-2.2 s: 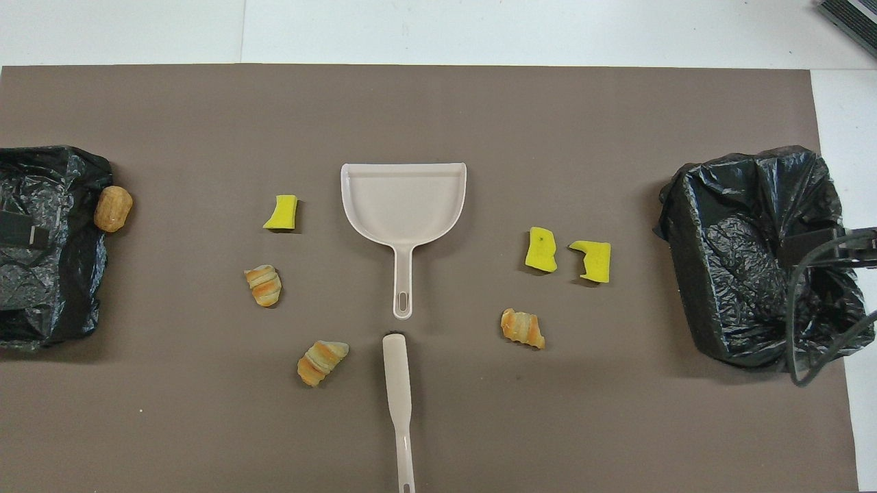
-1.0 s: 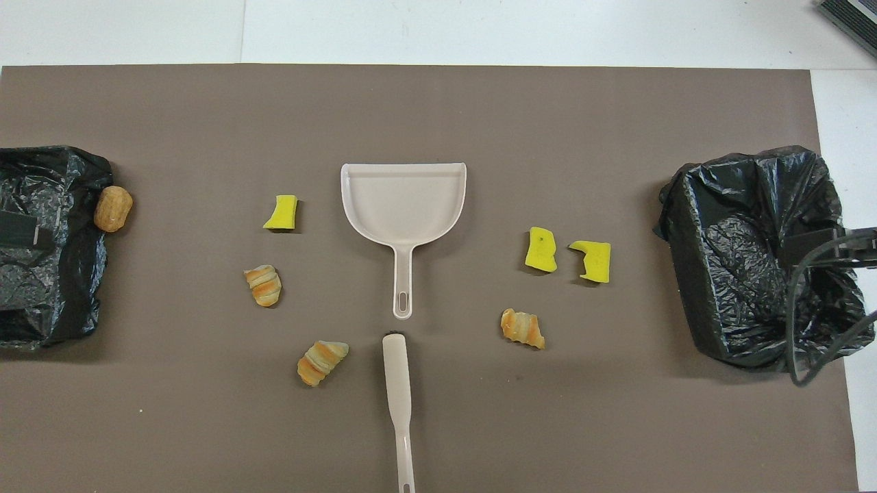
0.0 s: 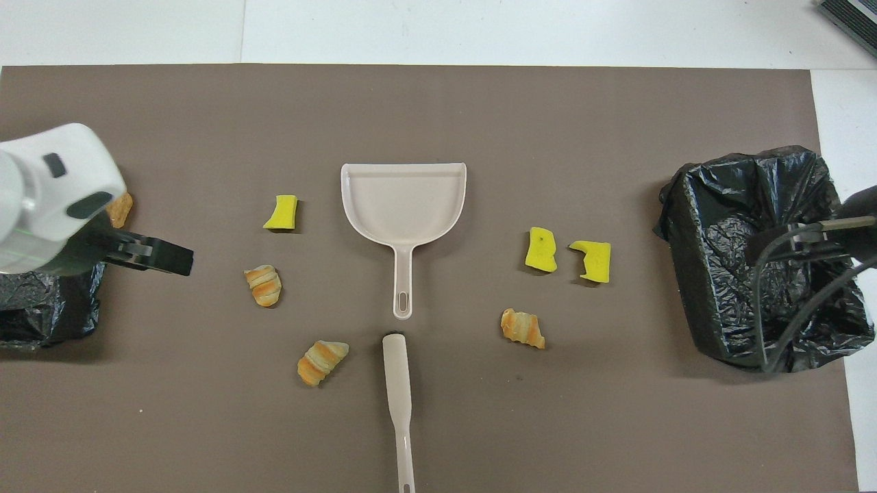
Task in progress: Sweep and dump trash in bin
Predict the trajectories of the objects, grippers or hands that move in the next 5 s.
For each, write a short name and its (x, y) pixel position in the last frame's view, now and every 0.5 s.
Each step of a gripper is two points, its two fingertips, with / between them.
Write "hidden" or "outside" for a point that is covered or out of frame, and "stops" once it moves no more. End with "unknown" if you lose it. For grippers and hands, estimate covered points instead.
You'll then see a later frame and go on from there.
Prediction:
beige dustpan: (403, 214) (403, 214) (403, 214) (403, 214) (403, 214) (403, 214) (403, 214) (403, 214) (403, 214) (407, 212) (417, 203)
beige hand brush: (400, 411) (400, 411) (400, 411) (400, 411) (400, 411) (394, 410) (355, 395) (254, 346) (159, 299) (117, 272) (104, 259)
robot's left gripper: (190, 264)/(119, 251) (308, 324)/(244, 314) (397, 404)/(339, 399) (420, 446)/(366, 438) (417, 448)/(383, 444) (409, 449)/(393, 447) (366, 428)/(350, 429) (257, 371)/(240, 375) (152, 326)/(132, 327) (106, 294)/(87, 293) (93, 277)/(74, 276)
robot's right gripper: (823, 251)/(748, 256) (733, 212)/(669, 222) (643, 205)/(588, 219) (604, 220)/(551, 234) (605, 227)/(552, 241) (605, 227)/(553, 242) (601, 220)/(549, 234) (519, 234)/(467, 242) (443, 271)/(394, 272) (429, 272)/(403, 272) (426, 269)/(408, 271)

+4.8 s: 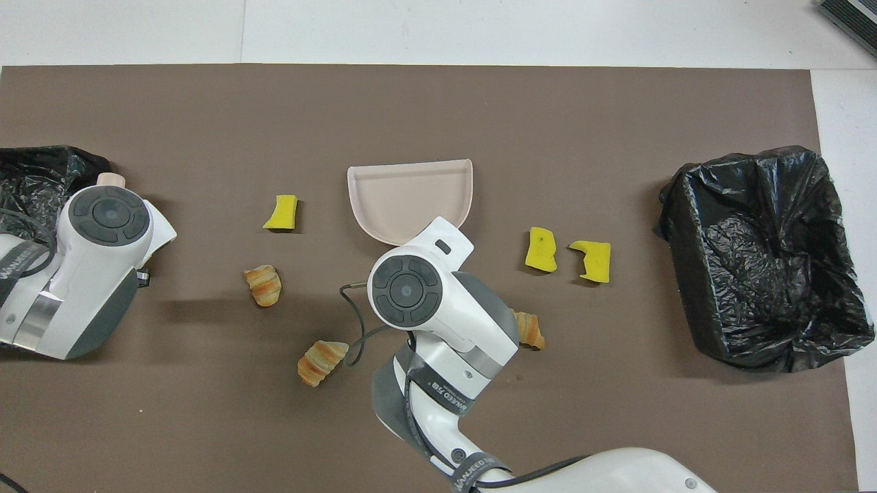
beige dustpan: (412, 210) (425, 193) (471, 185) (467, 212) (463, 244) (461, 260) (452, 264) (437, 268) stops
beige hand brush: (107, 260) (100, 257) (119, 263) (167, 252) (131, 243) (138, 251) (203, 270) (243, 295) (246, 330) (261, 340) (289, 342)
brown bread roll: hidden (114, 208) hidden hidden (173, 216) (183, 219) (240, 230) (285, 241) stops
yellow sponge piece: (282, 214) (282, 214) (282, 214) (282, 214) (282, 214) (282, 214) (290, 214) (301, 216) stops
striped croissant piece: (263, 285) (263, 285) (263, 285) (263, 285) (263, 285) (263, 285) (271, 289) (281, 298) stops
robot's left gripper: (97, 282)/(77, 280) (87, 277)/(68, 275) (121, 287)/(103, 287) (166, 281)/(148, 282) (122, 263)/(104, 262) (132, 276)/(115, 275) (211, 293)/(196, 291) (248, 315)/(233, 312) (254, 355)/(238, 359) (289, 361)/(276, 372) (315, 321)/(304, 332)
robot's right gripper: (425, 271)/(408, 272) (454, 252)/(436, 257) (529, 225)/(515, 238) (536, 224)/(529, 241) (528, 228)/(529, 246) (530, 235)/(532, 253) (524, 240)/(526, 258) (503, 249)/(505, 267) stops

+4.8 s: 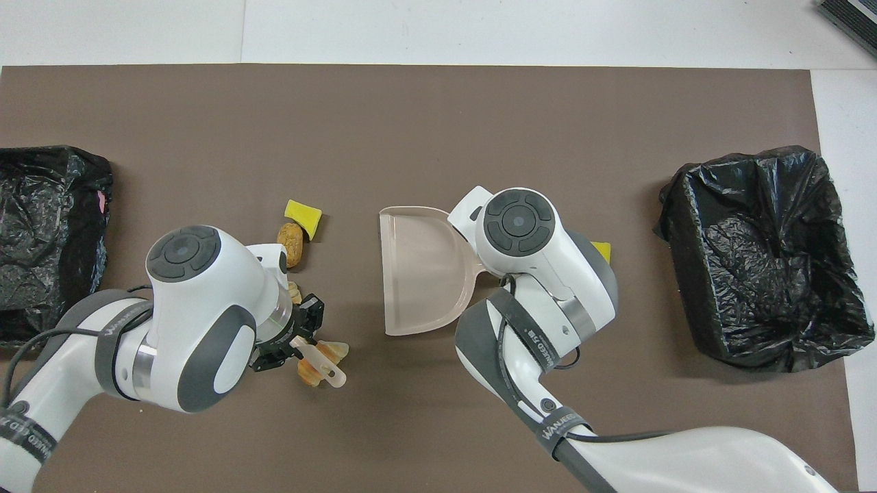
beige dustpan: (432, 268) (432, 268) (432, 268) (432, 268) (432, 268) (432, 268) (432, 268) (432, 268) (434, 267) (443, 274) (451, 276)
beige hand brush: (281, 325) (300, 369) (322, 399) (330, 372) (321, 310) (346, 315) (377, 314) (362, 280) (285, 222) (223, 203) (235, 223)
brown bread roll: (289, 244) (289, 244) (289, 244) (289, 244) (293, 233) (301, 224) stops
yellow sponge piece: (304, 218) (304, 218) (304, 218) (304, 218) (307, 210) (311, 198) stops
striped croissant piece: (285, 301) hidden hidden (289, 290) hidden hidden (403, 257) (424, 260) (423, 259) (434, 266) hidden
striped croissant piece: (322, 362) hidden hidden hidden hidden hidden (406, 297) (437, 298) (437, 297) (445, 306) (452, 310)
robot's left gripper: (309, 337)/(298, 348) (311, 365)/(298, 376) (366, 407)/(357, 421) (362, 371)/(355, 385) (350, 317)/(342, 329) (357, 331)/(343, 336) (400, 345)/(385, 345) (377, 307)/(362, 307) (285, 255)/(270, 251) (203, 225)/(190, 218) (218, 247)/(207, 238)
robot's right gripper: (504, 251)/(504, 268) (504, 251)/(505, 269) (504, 252)/(505, 270) (505, 253)/(505, 270) (505, 253)/(505, 270) (505, 253)/(505, 270) (505, 253)/(505, 270) (505, 253)/(505, 270) (506, 254)/(506, 271) (519, 267)/(518, 285) (528, 270)/(527, 288)

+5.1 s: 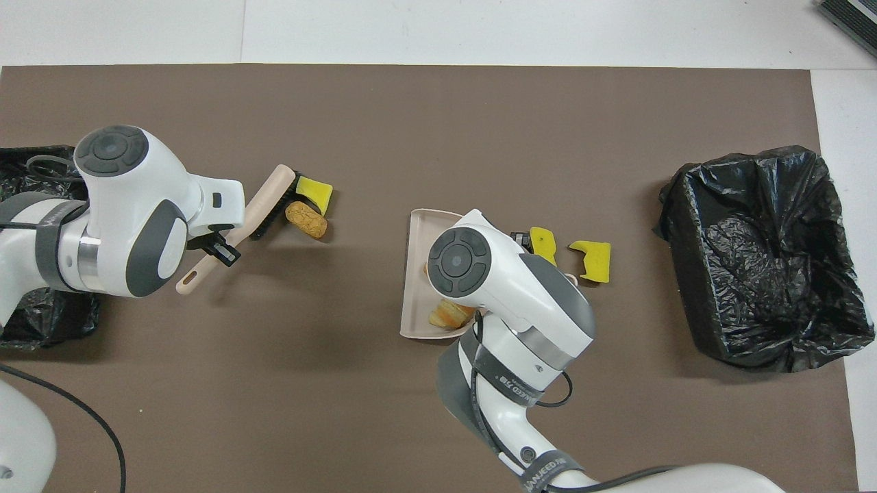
beige dustpan: (452, 277) (441, 271) (432, 267) (429, 264) (431, 264) (475, 245) (574, 215) (713, 210) (791, 230) (831, 260) (843, 265)
beige hand brush: (240, 227) (290, 268) (336, 300) (366, 307) (360, 321) (345, 414) (364, 441) (373, 458) (378, 459) (388, 458) (392, 457)
brown bread roll: (306, 219) (346, 255) (404, 284) (411, 288) (413, 288) (449, 270) (545, 243) (684, 237) (752, 257) (754, 281) (731, 290)
yellow sponge piece: (315, 193) (357, 226) (388, 240) (406, 235) (410, 238) (450, 219) (541, 187) (681, 178) (757, 197) (778, 225) (766, 237)
striped croissant piece: hidden hidden (426, 257) (424, 254) (427, 254) (467, 236) (560, 207) (699, 200) (771, 219) (777, 251) (752, 269)
striped croissant piece: (454, 311) (443, 301) (437, 298) (435, 294) (438, 294) (478, 280) (574, 252) (714, 247) (788, 263) (788, 295) (758, 314)
robot's left gripper: (225, 252)/(214, 244) (275, 294)/(265, 285) (330, 329)/(319, 321) (370, 330)/(357, 325) (365, 347)/(350, 343) (351, 422)/(335, 421) (372, 476)/(356, 477) outside outside (406, 479)/(361, 481) (390, 391)/(329, 390)
robot's right gripper: (529, 269)/(528, 287) (518, 260)/(517, 278) (511, 253)/(511, 270) (508, 251)/(508, 268) (509, 251)/(509, 269) (557, 237)/(556, 255) (659, 203)/(659, 222) (804, 194)/(805, 214) outside outside outside

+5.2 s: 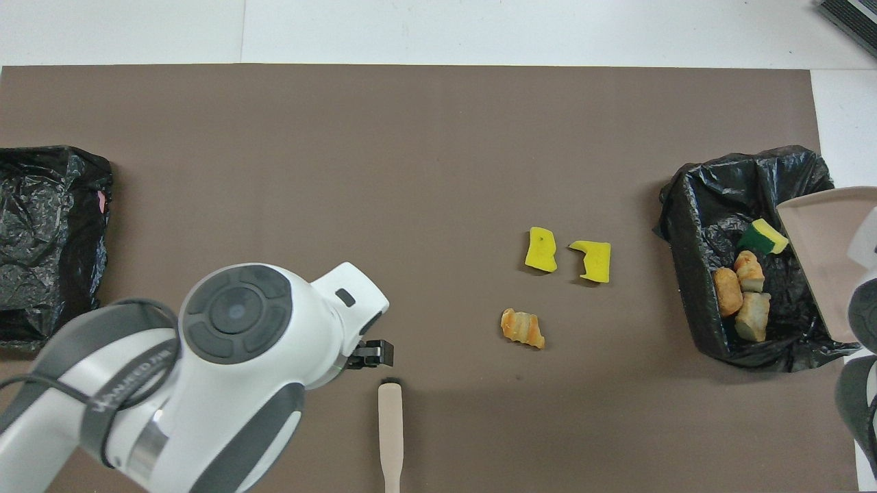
beige dustpan: (847, 263) (758, 247) (673, 210) (574, 197) (479, 204) (413, 224) stops
yellow sponge piece: (763, 237) hidden (730, 229) hidden (730, 229) stops
robot's left gripper: (368, 354)/(303, 354) (264, 284)/(187, 277) (110, 253)/(24, 249) (37, 247)/outside (24, 224)/outside (19, 228)/outside stops
robot's right gripper: outside (874, 209)/outside (765, 238)/(755, 257) (629, 267)/(612, 277) (502, 287)/(483, 290) (427, 302)/(410, 303) (442, 285)/(388, 286) (529, 247)/(466, 254) (577, 234)/(514, 244) (578, 254)/(514, 265) (528, 371)/(467, 383)

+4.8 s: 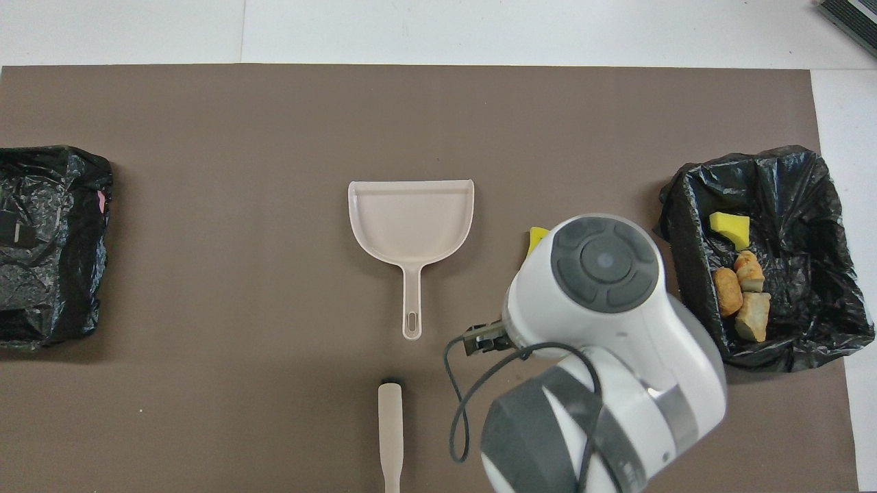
beige hand brush: (392, 457) (392, 457) (392, 457) (392, 457) (392, 457) (392, 457) (393, 456) (395, 449) (483, 402) (581, 343) (625, 311)
robot's left gripper: (17, 233)/outside (17, 233)/outside (17, 233)/outside (17, 233)/outside (17, 233)/outside (17, 235)/outside (41, 240)/outside (170, 239)/(89, 223) (345, 267)/(282, 258) (431, 282)/(378, 275) (433, 282)/(384, 277)
robot's right gripper: (550, 323)/(489, 338) (496, 412)/(434, 422) (442, 460)/(380, 463) (416, 481)/(360, 483) outside outside outside outside (480, 462)/(463, 458) (584, 379)/(568, 374) (642, 345)/(627, 343)

